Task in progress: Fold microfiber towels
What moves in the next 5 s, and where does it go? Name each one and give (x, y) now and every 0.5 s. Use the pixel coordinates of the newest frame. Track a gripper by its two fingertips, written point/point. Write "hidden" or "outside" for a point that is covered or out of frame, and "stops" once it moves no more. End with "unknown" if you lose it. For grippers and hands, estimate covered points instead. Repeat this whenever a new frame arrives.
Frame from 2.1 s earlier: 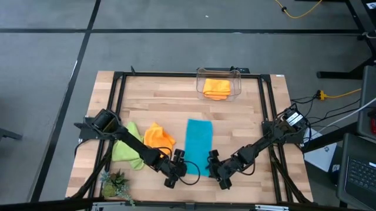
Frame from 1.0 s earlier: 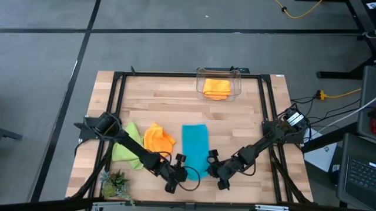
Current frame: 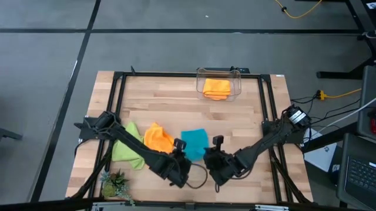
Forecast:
teal microfiber towel: (194, 147) (194, 143) (194, 141) stops
robot's left gripper: (185, 153)/(185, 153) (182, 139)/(182, 139) (183, 135)/(183, 135) (183, 128)/(183, 132) (178, 128)/(179, 134) (168, 134)/(169, 140) (168, 135)/(169, 141) (166, 136)/(167, 142) stops
robot's right gripper: (204, 149)/(204, 149) (203, 135)/(203, 134) (202, 129)/(202, 129) (201, 130)/(202, 125) (202, 130)/(204, 124) (197, 136)/(200, 130) (201, 119)/(204, 114) (187, 138)/(189, 132) (183, 147)/(185, 141) (183, 150)/(184, 144) (184, 156)/(185, 150)

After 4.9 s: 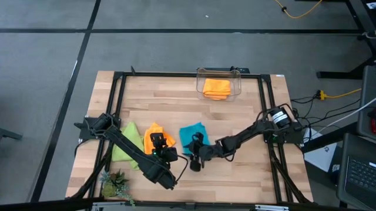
robot's left gripper: (166, 139)/(167, 145) (166, 139)/(167, 145) (169, 136)/(171, 142) (172, 134)/(173, 140) (170, 132)/(171, 138) (160, 111)/(164, 116) (194, 153)/(191, 160) (187, 146)/(188, 153) (190, 147)/(190, 157) (189, 150)/(189, 159) (188, 151)/(188, 159)
robot's right gripper: (182, 154)/(184, 148) (182, 157)/(183, 150) (182, 147)/(183, 140) (182, 147)/(184, 140) (189, 139)/(192, 132) (224, 125)/(228, 120) (216, 147)/(217, 140) (210, 150)/(209, 143) (209, 151)/(208, 143) stops

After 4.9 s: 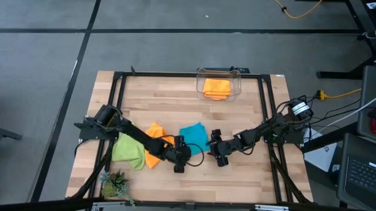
teal microfiber towel: (194, 139) (195, 142) (195, 152) (195, 162) (192, 161) (190, 159) (188, 155) (190, 161) (186, 156) (190, 167) (190, 166)
robot's left gripper: (188, 151)/(188, 160) (187, 154)/(187, 158) (187, 166)/(187, 166) (188, 177)/(188, 177) (189, 176)/(189, 176) (188, 175)/(188, 175) (186, 168)/(186, 168) (185, 176)/(185, 176) (182, 171)/(182, 171) (185, 180)/(185, 180) (181, 177)/(181, 177)
robot's right gripper: (208, 154)/(207, 145) (209, 153)/(208, 148) (207, 161)/(207, 160) (209, 172)/(209, 172) (204, 164)/(204, 164) (204, 157)/(204, 157) (201, 153)/(201, 153) (208, 169)/(208, 169) (202, 163)/(202, 162) (207, 175)/(207, 175) (204, 173)/(204, 172)

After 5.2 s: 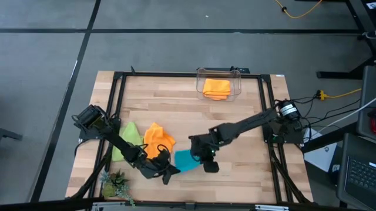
teal microfiber towel: (188, 161) (191, 162) (190, 159) (191, 159) (184, 160) (179, 168) (178, 173) stops
robot's left gripper: (180, 172)/(180, 172) (180, 169)/(180, 169) (180, 162)/(180, 162) (184, 159)/(184, 159) (179, 167)/(179, 167) (172, 176)/(172, 178) (167, 182)/(167, 185) (165, 184)/(163, 188) (166, 184)/(162, 189) (169, 179)/(166, 185) (164, 167)/(162, 174)
robot's right gripper: (202, 165)/(202, 164) (204, 171)/(204, 171) (202, 170)/(202, 170) (199, 173)/(198, 173) (196, 167)/(195, 166) (199, 167)/(199, 163) (199, 167)/(198, 163) (198, 164)/(198, 160) (194, 169)/(194, 165) stops

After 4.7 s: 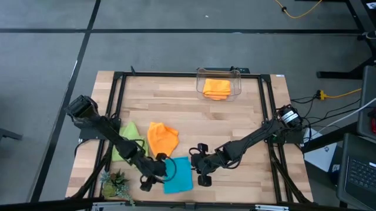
teal microfiber towel: (177, 175) (177, 175) (178, 175) (178, 175) (178, 176) (178, 176) (177, 176) (179, 173) (182, 166) stops
robot's left gripper: (167, 177)/(164, 183) (163, 167)/(160, 175) (165, 173)/(160, 182) (167, 170)/(162, 177) (169, 177)/(163, 184) (169, 178)/(164, 186) (168, 179)/(165, 183) (171, 173)/(169, 177) (172, 165)/(169, 172) (160, 158)/(158, 165) (155, 152)/(153, 159)
robot's right gripper: (192, 169)/(192, 165) (192, 172)/(192, 165) (196, 183)/(191, 174) (194, 181)/(189, 174) (193, 180)/(187, 173) (194, 179)/(188, 173) (191, 176)/(188, 172) (192, 168)/(190, 164) (208, 159)/(208, 155) (195, 164)/(195, 160) (177, 172)/(177, 168)

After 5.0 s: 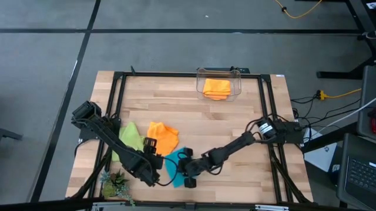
teal microfiber towel: (179, 167) (192, 148) (207, 132) (208, 135) stops
robot's left gripper: (155, 152)/(153, 159) (155, 151)/(154, 158) (157, 150)/(155, 157) (162, 143)/(161, 150) (166, 142)/(165, 149) (171, 146)/(171, 153) (185, 145)/(184, 152) (197, 131)/(197, 137) (202, 132)/(201, 139) (200, 140)/(198, 148) (201, 146)/(198, 154)
robot's right gripper: (177, 172)/(177, 168) (190, 150)/(191, 147) (209, 131)/(210, 129) (204, 141)/(205, 138) (199, 136)/(199, 133) (201, 144)/(201, 141) (213, 143)/(214, 140) (214, 135)/(215, 132) (227, 138)/(229, 135) (224, 145)/(224, 134) (219, 153)/(216, 143)

